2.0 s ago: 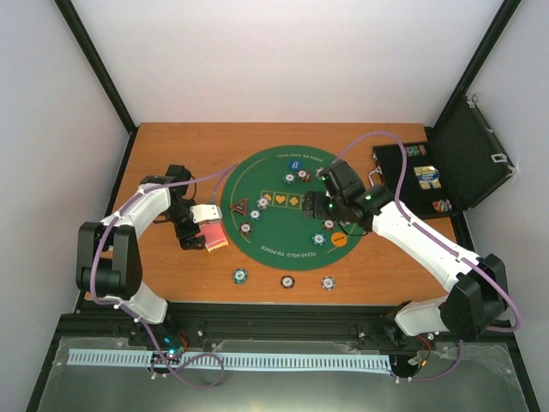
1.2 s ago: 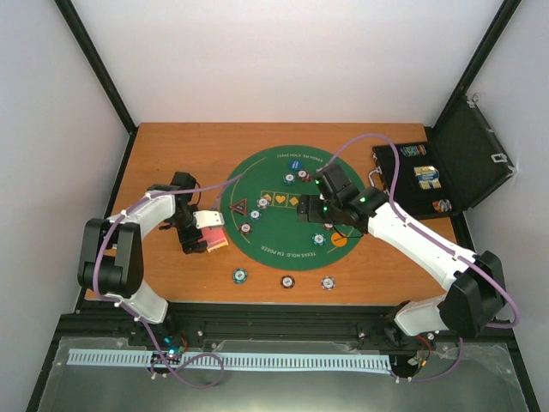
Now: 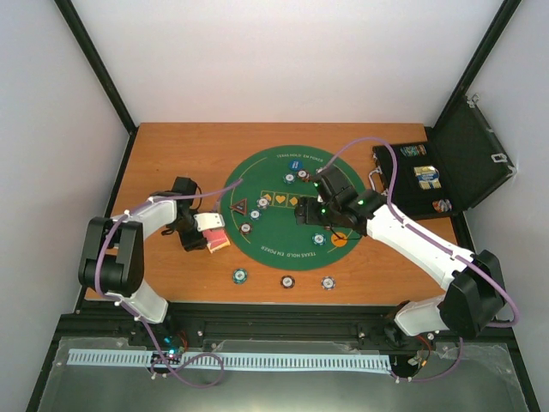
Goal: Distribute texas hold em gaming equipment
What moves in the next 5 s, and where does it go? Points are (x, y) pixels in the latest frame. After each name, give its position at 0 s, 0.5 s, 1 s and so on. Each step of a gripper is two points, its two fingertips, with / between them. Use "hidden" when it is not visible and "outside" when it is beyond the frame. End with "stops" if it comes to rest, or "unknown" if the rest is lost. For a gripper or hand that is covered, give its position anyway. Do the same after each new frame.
red-backed card deck: (214, 233) (212, 229) (211, 226) (212, 226) (214, 228) (216, 230) (216, 235) (214, 240) (213, 244) stops
red-backed playing card: (214, 233) (212, 229) (211, 226) (212, 225) (214, 227) (216, 229) (216, 234) (214, 239) (213, 243) stops
robot's left gripper: (197, 230)/(203, 248) (197, 230)/(202, 247) (193, 226)/(199, 243) (197, 222)/(203, 240) (203, 225)/(207, 245) (205, 224)/(209, 245) (208, 225)/(211, 246) (209, 219)/(214, 252) (212, 227)/(214, 261) (212, 232)/(213, 256) (209, 235)/(210, 259)
robot's right gripper: (295, 212)/(323, 214) (289, 219)/(315, 220) (285, 221)/(311, 222) (263, 223)/(286, 225) (226, 228)/(244, 232) (219, 226)/(233, 232) (216, 226)/(221, 229) (216, 235)/(218, 236) (210, 240)/(212, 241) stops

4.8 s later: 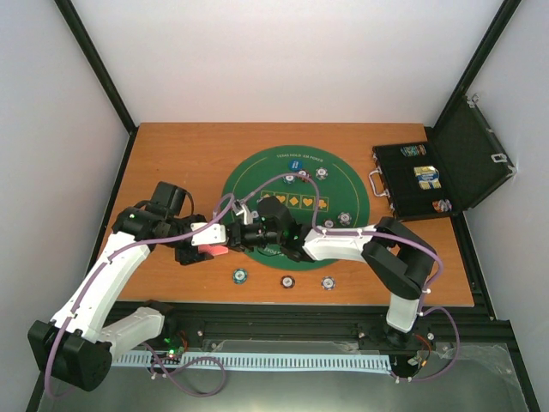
robot's left gripper: (211, 233)/(212, 257) (210, 230)/(212, 263) (211, 236)/(213, 268) (211, 237)/(212, 261) (211, 233)/(212, 267) (211, 237)/(212, 261) (209, 238)/(210, 262) stops
robot's right gripper: (210, 240)/(212, 241) (211, 243)/(213, 244) (207, 240)/(209, 241) (211, 245)/(213, 246) (208, 243)/(210, 244) (207, 243)/(209, 244) (206, 245)/(211, 246) (203, 246)/(212, 250) (207, 252)/(216, 256) (213, 252)/(221, 255) (219, 251)/(221, 252)

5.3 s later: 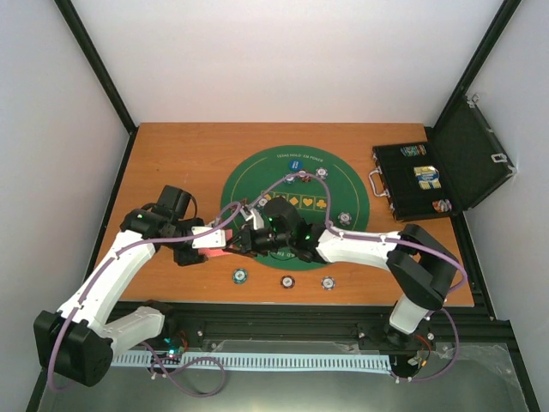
red-backed playing card: (219, 244) (231, 218) (243, 192) (248, 211) (245, 230) (235, 233) (229, 231) (223, 233) (228, 237) (224, 236) (222, 239)
robot's right gripper: (223, 247)/(224, 247) (255, 219)/(255, 220) (250, 193)/(250, 194) (257, 213)/(257, 213) (254, 232)/(254, 232) (246, 234)/(246, 234) (238, 233)/(238, 233) (230, 237)/(230, 237) (236, 242)/(236, 242) (231, 241)/(231, 241) (230, 245)/(231, 245)

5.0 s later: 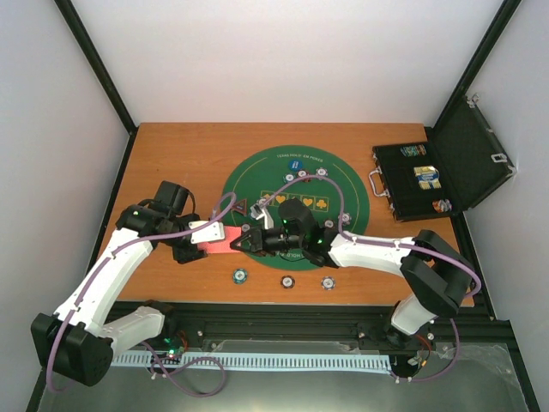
red-backed card deck: (208, 242) (207, 244) (206, 245) (208, 243) (211, 239) (211, 229) (210, 229) (208, 232) stops
red-backed playing card: (221, 239) (219, 242) (220, 250) (224, 255) (227, 254) (229, 251) (247, 294) (253, 310) stops
red-backed playing card: (208, 242) (208, 243) (213, 243) (218, 242) (222, 241) (222, 238) (224, 240) (233, 231) (239, 217) (240, 203) (241, 198)
robot's right gripper: (231, 245)/(231, 245) (229, 246)/(229, 247) (224, 245)/(229, 246) (226, 245)/(231, 247) (224, 243)/(231, 246) (227, 237)/(235, 241) (227, 240)/(232, 243) (231, 238)/(232, 238) (244, 199)/(245, 200) (237, 195)/(243, 197) (245, 182)/(263, 187)

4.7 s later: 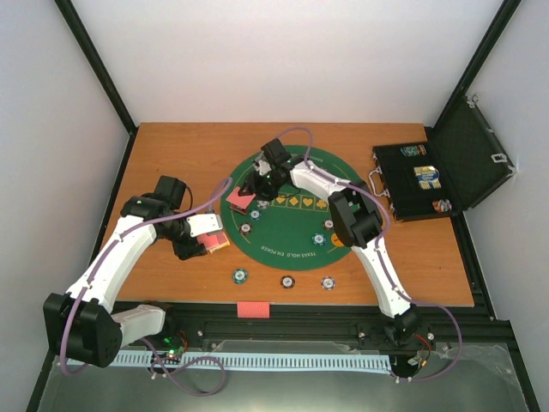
red-backed playing card: (206, 236) (207, 229) (207, 229) (206, 230) (205, 232) (205, 234) (206, 235) (210, 235) (235, 215) (280, 173) (296, 151)
robot's right gripper: (239, 194)/(251, 198) (250, 189)/(267, 195) (229, 231)/(244, 235) (210, 236)/(224, 241) (200, 235)/(213, 242) (202, 236)/(212, 241) (209, 235)/(215, 237) (219, 236)/(220, 237) (240, 225)/(240, 225) (297, 163)/(297, 163) (300, 156)/(301, 156)

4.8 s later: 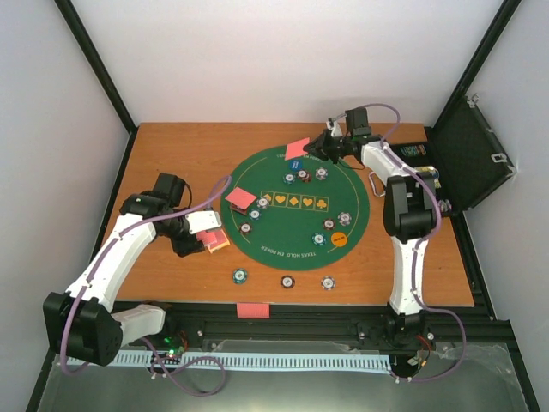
red-backed playing card: (297, 149) (295, 153) (293, 157) stops
robot's right gripper: (304, 150)/(304, 150) (294, 154)/(297, 157) (300, 150)/(313, 161) (264, 195)/(281, 200) (234, 226)/(248, 231) (216, 234)/(229, 239) (199, 236)/(212, 242) (206, 236)/(215, 241) (211, 236)/(218, 240) (201, 236)/(210, 241) (194, 235)/(203, 241)

